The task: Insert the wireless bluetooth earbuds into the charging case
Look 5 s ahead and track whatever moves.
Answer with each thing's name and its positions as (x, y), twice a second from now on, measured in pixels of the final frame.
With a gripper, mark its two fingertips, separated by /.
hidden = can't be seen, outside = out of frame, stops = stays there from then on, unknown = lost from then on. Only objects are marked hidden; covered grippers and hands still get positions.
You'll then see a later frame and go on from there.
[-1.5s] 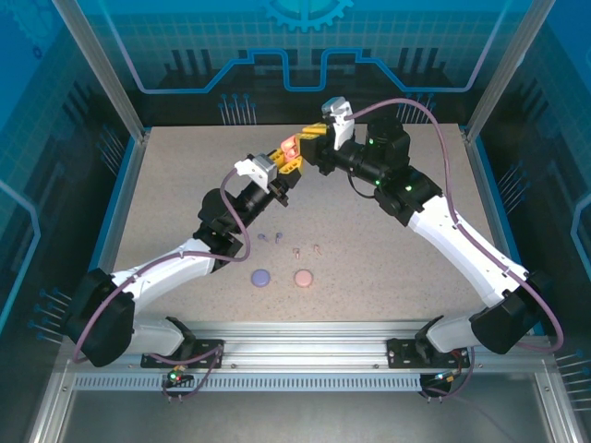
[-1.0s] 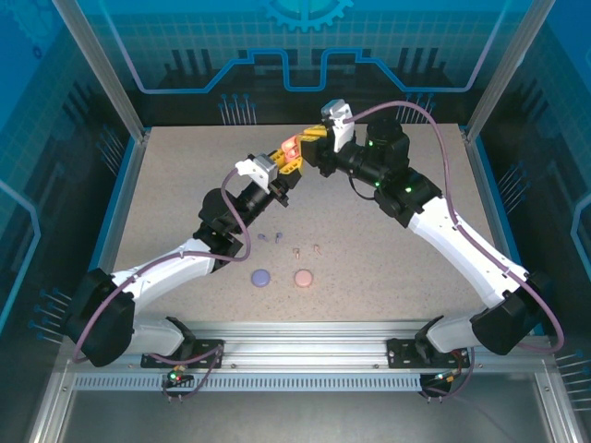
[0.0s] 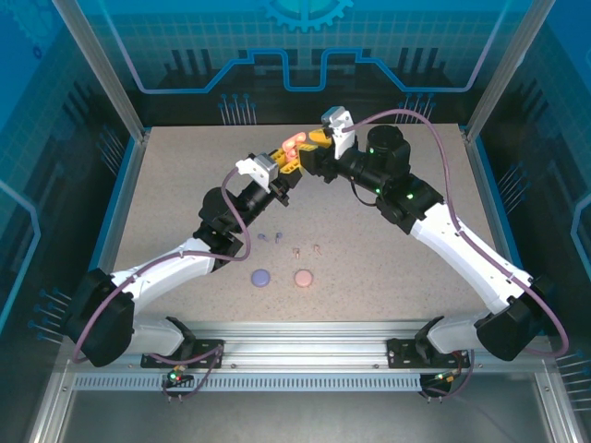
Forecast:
coral rectangular charging case: (295, 146) (295, 145) (295, 145) (297, 147) (306, 158) (314, 166) (319, 170) (320, 174) (336, 184) (359, 189) (374, 194)
coral earbud: (302, 146) (302, 145) (303, 145) (305, 147) (313, 158) (321, 167) hidden hidden hidden hidden hidden
robot's left gripper: (295, 151)/(300, 156) (295, 151)/(300, 156) (295, 151)/(301, 155) (295, 149)/(300, 154) (304, 162)/(309, 167) (313, 171)/(317, 177) (317, 172)/(321, 177) (319, 172)/(323, 177) (330, 181)/(334, 184) (360, 193)/(364, 193) (373, 196)/(377, 194)
robot's right gripper: (299, 146)/(310, 136) (301, 151)/(315, 138) (304, 160)/(324, 144) (328, 150)/(352, 138) (338, 91)/(338, 91) (313, 127)/(314, 127) (313, 150)/(313, 150) (319, 159)/(320, 159) (372, 179)/(396, 190) (388, 205)/(415, 223) (394, 208)/(420, 227)

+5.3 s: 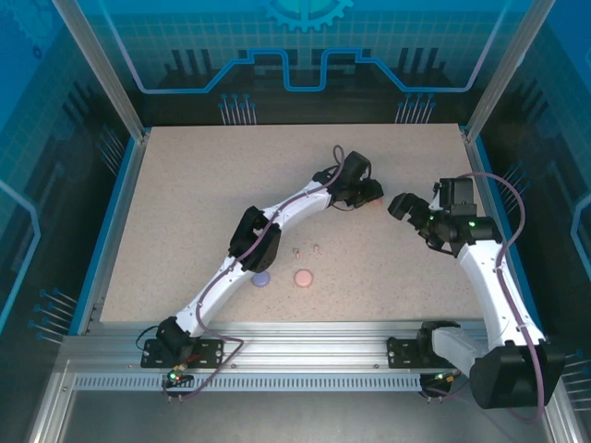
pink round charging case: (304, 278) (304, 278) (304, 278) (304, 278) (304, 278) (304, 278) (304, 278) (304, 278) (304, 278) (321, 262) (341, 230)
robot's left gripper: (369, 200)/(378, 196) (346, 200)/(372, 192) (320, 178)/(351, 177) (280, 191)/(310, 192) (239, 188)/(268, 183) (222, 191)/(251, 183) (226, 189)/(254, 183) (228, 191)/(256, 185) (230, 194)/(257, 187) (242, 204)/(265, 195) (273, 223)/(293, 218)
robot's right gripper: (395, 208)/(421, 228) (398, 210)/(425, 231) (399, 219)/(426, 238) (368, 245)/(399, 256) (327, 260)/(360, 265) (292, 264)/(323, 269) (291, 272)/(318, 276) (295, 276)/(319, 279) (297, 276)/(313, 279) (310, 268)/(325, 272) (342, 219)/(353, 229)

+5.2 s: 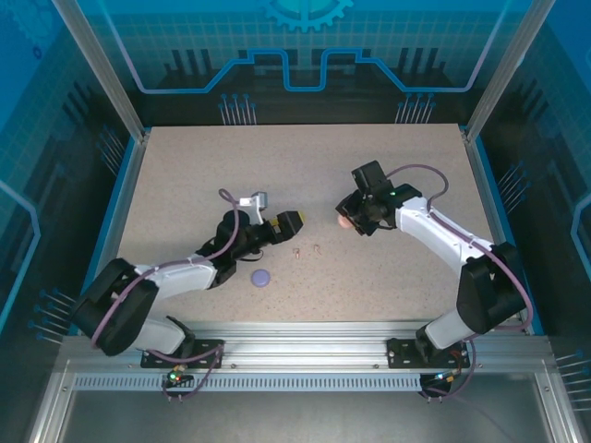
pink round charging case: (346, 220) (339, 214) (333, 213) (329, 212) (329, 212) (327, 214) (322, 214) (319, 216) stops
robot's left gripper: (284, 221)/(302, 216) (310, 220)/(323, 215) (321, 219)/(329, 216) (323, 217)/(329, 215) (322, 214)/(327, 212) (324, 213)/(326, 212) (318, 216)/(321, 215) (314, 217)/(316, 217) stops
robot's right gripper: (342, 212)/(352, 223) (335, 207)/(343, 218) (324, 203)/(333, 215) (323, 205)/(331, 216) (323, 205)/(331, 216) (322, 203)/(333, 217) (340, 186)/(360, 207) (339, 224)/(360, 228) (325, 223)/(345, 224) (325, 218)/(344, 219) (335, 223)/(353, 225)

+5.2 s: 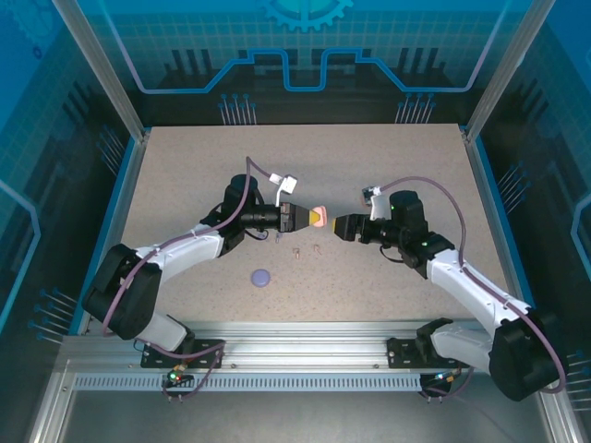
pink round charging case: (319, 217) (319, 217) (319, 218) (319, 218) (320, 217) (325, 215) (328, 206) (325, 208) (321, 205) stops
robot's left gripper: (315, 217)/(317, 217) (316, 217)/(318, 218) (316, 218)/(318, 218) (316, 217)/(318, 218) (316, 216)/(318, 217) (307, 211)/(319, 214) (305, 197)/(317, 206) (312, 211)/(318, 215) (318, 208)/(322, 211) stops
robot's right gripper: (333, 223)/(347, 222) (327, 217)/(338, 217) (326, 218)/(336, 217) (324, 219)/(330, 219) (324, 217)/(324, 217) (331, 216)/(332, 216) (335, 205)/(336, 205) (333, 206)/(333, 206) (327, 203)/(327, 203) stops

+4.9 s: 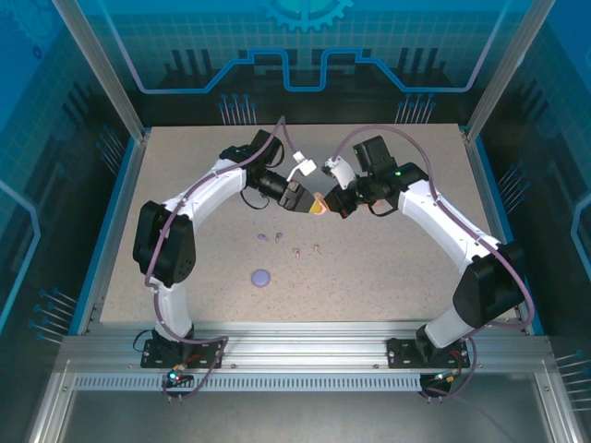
pink round charging case: (319, 204) (319, 204) (319, 203) (318, 203) (307, 205) (280, 189) (254, 174) (249, 171) stops
robot's left gripper: (317, 209)/(320, 211) (318, 208)/(321, 210) (319, 208)/(320, 209) (319, 206)/(320, 207) (307, 212)/(308, 214) (280, 200)/(284, 203) (255, 177)/(260, 180) (251, 175)/(256, 177) stops
robot's right gripper: (326, 202)/(326, 202) (327, 203)/(327, 202) (327, 202)/(327, 202) (328, 200)/(338, 192) (345, 191)/(365, 184) (341, 231)/(362, 232) (301, 243)/(319, 241) (293, 248)/(307, 245) (292, 249)/(303, 246) stops

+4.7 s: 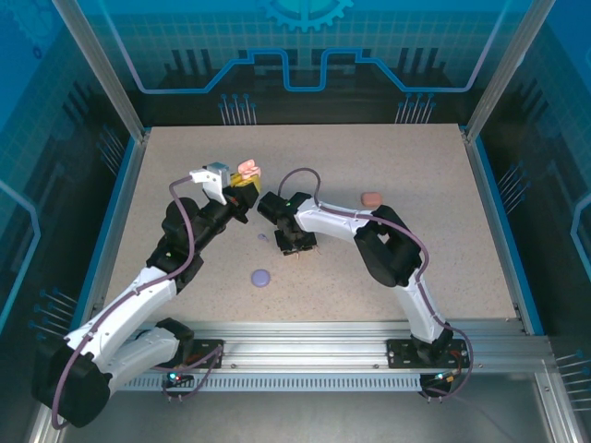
pink round charging case: (249, 171) (249, 171) (249, 171) (250, 171) (258, 172) (281, 181) (292, 184) (294, 184) stops
pink earbud: (296, 252) (296, 252) (298, 252) (298, 252) hidden hidden hidden (290, 181) (292, 182) hidden hidden
robot's left gripper: (250, 175)/(256, 177) (250, 175)/(256, 177) (250, 175)/(256, 177) (252, 174)/(257, 177) (258, 174)/(263, 178) (283, 186)/(288, 192) (293, 186)/(297, 192) stops
robot's right gripper: (292, 250)/(302, 248) (292, 251)/(300, 249) (293, 251)/(301, 250) (297, 251)/(301, 251) (311, 221)/(315, 220) (324, 167)/(329, 166) (308, 164)/(313, 161) (293, 174)/(296, 171) (293, 177)/(296, 174) (295, 180)/(297, 178) (286, 190)/(304, 175)

